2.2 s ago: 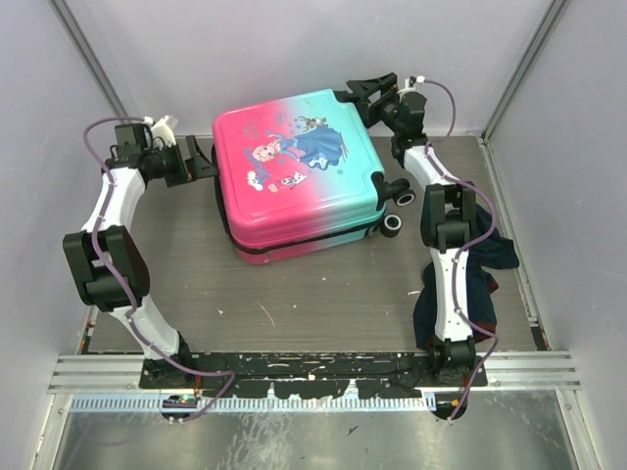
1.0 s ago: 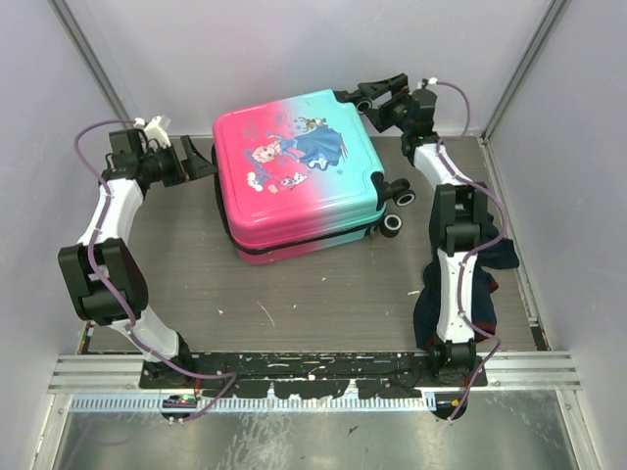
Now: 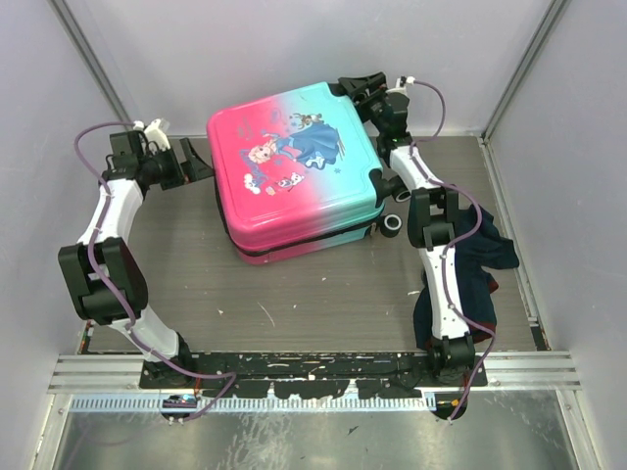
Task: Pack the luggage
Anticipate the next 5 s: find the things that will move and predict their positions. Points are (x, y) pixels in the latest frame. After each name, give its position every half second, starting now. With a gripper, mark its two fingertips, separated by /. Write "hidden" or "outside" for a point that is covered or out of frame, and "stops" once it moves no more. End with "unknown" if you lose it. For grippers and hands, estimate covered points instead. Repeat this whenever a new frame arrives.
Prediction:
pink and teal suitcase: (298, 173) (301, 177) (301, 177) (301, 177) (301, 177) (301, 177) (301, 177) (300, 176) (300, 174) (297, 169) (280, 169)
robot's left gripper: (192, 179)/(215, 171) (176, 189)/(201, 177) (191, 214)/(214, 201) (197, 213)/(220, 202) (200, 214)/(221, 202) (204, 218)/(225, 207) (218, 210)/(219, 210) (217, 210)/(218, 210) (218, 206)/(219, 206) (219, 198)/(220, 198) (173, 173)/(201, 172)
robot's right gripper: (336, 81)/(342, 100) (344, 96)/(354, 114) (397, 118)/(416, 133) (423, 147)/(455, 138) (366, 240)/(385, 230) (367, 231)/(375, 227) (373, 226)/(373, 226) (383, 220)/(383, 220) (386, 206)/(386, 206) (372, 190)/(373, 190) (353, 200)/(353, 200)

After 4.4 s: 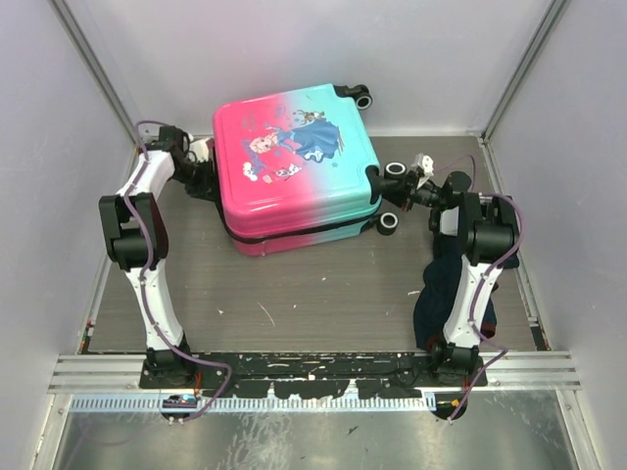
pink and teal suitcase: (299, 169) (282, 169) (264, 171) (254, 172) (254, 172) (254, 176) (250, 186) (244, 192) stops
robot's left gripper: (219, 200)/(220, 200) (181, 182)/(208, 181) (193, 111)/(223, 138) (309, 217)/(297, 255) (314, 221)/(305, 242) (296, 240)/(286, 256) (246, 269)/(233, 283) (246, 277)/(233, 292) (253, 274)/(241, 290) (256, 271)/(245, 287) (259, 268)/(248, 284)
robot's right gripper: (376, 191)/(377, 191) (357, 197)/(357, 197) (322, 219)/(323, 219) (304, 225)/(304, 224) (305, 224)/(305, 223) (329, 201)/(329, 201) (386, 183)/(386, 183) (359, 226)/(368, 213) (320, 243)/(329, 226) (310, 233)/(315, 225) (306, 229)/(314, 221)

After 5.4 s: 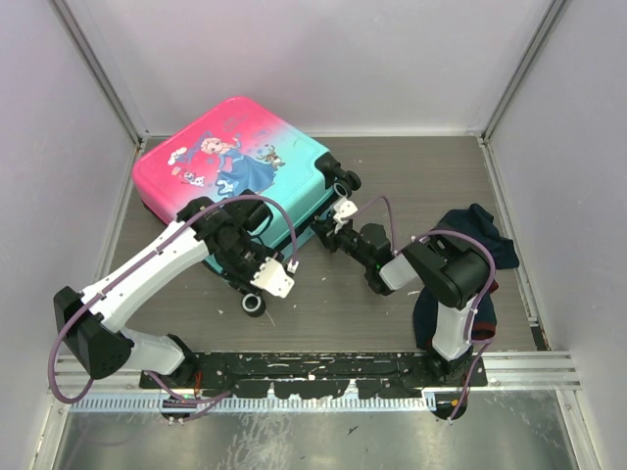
pink and teal suitcase: (241, 191) (241, 191) (241, 191) (241, 191) (240, 192) (236, 192) (229, 190) (233, 188) (236, 185) (250, 174) (253, 178)
robot's left gripper: (259, 267)/(249, 283) (260, 267)/(249, 284) (260, 267)/(250, 284) (259, 268)/(249, 285) (258, 270)/(247, 286) (252, 274)/(240, 289) (225, 264)/(210, 294) (184, 209)/(216, 228) (160, 217)/(181, 196) (176, 170)/(197, 165) (179, 164)/(204, 165)
robot's right gripper: (312, 223)/(315, 220) (312, 227)/(314, 224) (301, 244)/(303, 241) (341, 210)/(343, 208) (350, 181)/(351, 179) (367, 181)/(377, 173) (348, 200)/(355, 186) (336, 151)/(346, 138) (308, 165)/(317, 151) (326, 182)/(337, 165) (328, 235)/(339, 216)

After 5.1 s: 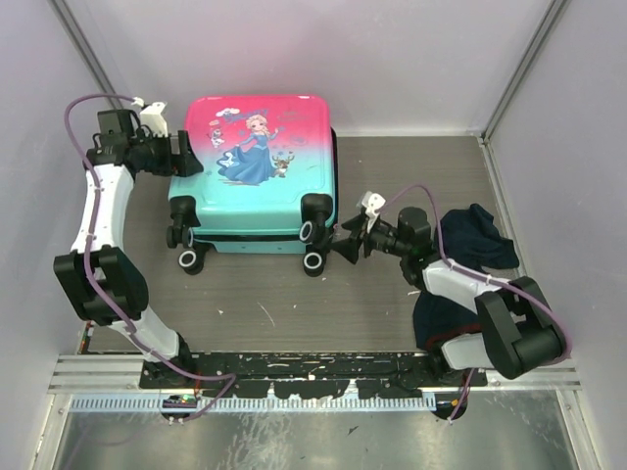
pink and teal suitcase: (254, 178) (254, 178) (254, 178) (254, 178) (254, 177) (246, 175) (235, 181) (235, 181) (236, 182) (240, 186) (240, 186)
robot's left gripper: (178, 165)/(204, 167) (195, 169)/(220, 176) (205, 174)/(228, 184) (223, 177)/(244, 192) (248, 193)/(265, 216) (243, 220)/(263, 245) (235, 250)/(259, 267) (252, 247)/(272, 261) (248, 254)/(260, 267) (232, 260)/(240, 277) (233, 260)/(241, 277)
robot's right gripper: (329, 244)/(341, 225) (332, 234)/(336, 229) (355, 215)/(364, 205) (325, 254)/(337, 236) (329, 235)/(331, 232) (312, 242)/(314, 240) (282, 262)/(284, 260) (292, 260)/(293, 259) (309, 246)/(311, 245) (355, 207)/(355, 207) (315, 238)/(326, 229)

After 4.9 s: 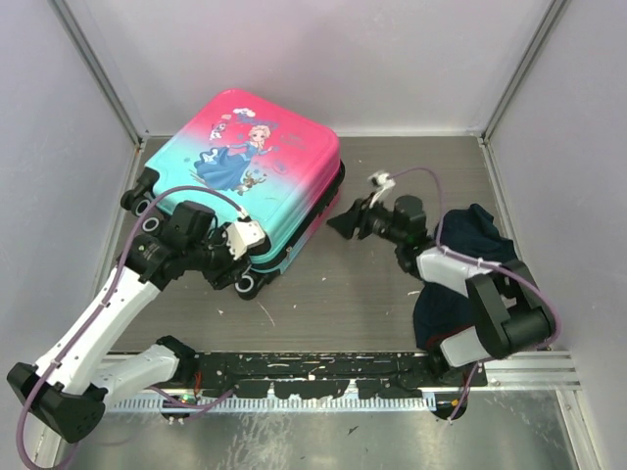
pink and teal suitcase: (240, 186) (241, 187) (242, 188) (240, 185) (238, 183) (237, 181) (239, 181) (251, 180) (263, 179) (297, 185) (293, 192)
robot's left gripper: (232, 260)/(240, 277) (244, 262)/(248, 270) (250, 277)/(251, 279) (238, 268)/(253, 292) (234, 259)/(255, 278) (224, 255)/(249, 274) (209, 232)/(238, 252) (238, 239)/(255, 249) (275, 240)/(288, 252) (275, 251)/(282, 269) (230, 250)/(235, 268)
robot's right gripper: (328, 221)/(339, 215) (294, 264)/(308, 247) (292, 256)/(305, 244) (288, 255)/(289, 254) (286, 248)/(286, 247) (285, 245)/(285, 245) (285, 245)/(286, 244) (293, 237)/(294, 236) (318, 229)/(318, 229) (337, 249)/(337, 249) (375, 239)/(375, 239)

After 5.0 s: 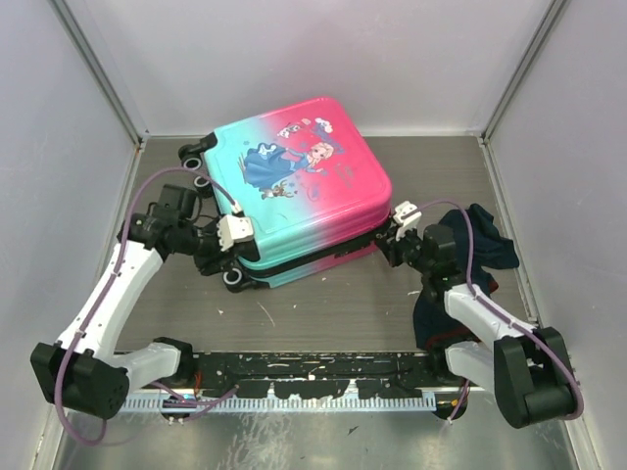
pink and teal suitcase: (293, 193) (286, 191) (279, 190) (261, 193) (237, 200) (236, 200) (236, 200) (237, 200) (242, 199) (241, 199) (232, 201)
robot's left gripper: (226, 249)/(231, 267) (209, 242)/(209, 260) (208, 234)/(204, 264) (190, 213)/(191, 256) (251, 136)/(277, 157) (278, 87)/(305, 107) (282, 73)/(305, 95) (294, 89)/(313, 119) (299, 107)/(313, 139) (284, 156)/(305, 181) (119, 187)/(154, 167)
robot's right gripper: (378, 240)/(378, 239) (377, 237)/(377, 236) (372, 227)/(372, 226) (332, 253)/(332, 253) (303, 277)/(303, 276) (300, 277)/(300, 277) (299, 276)/(300, 276) (307, 266)/(307, 266) (328, 224)/(328, 224) (321, 234)/(321, 234) (299, 261)/(299, 260)

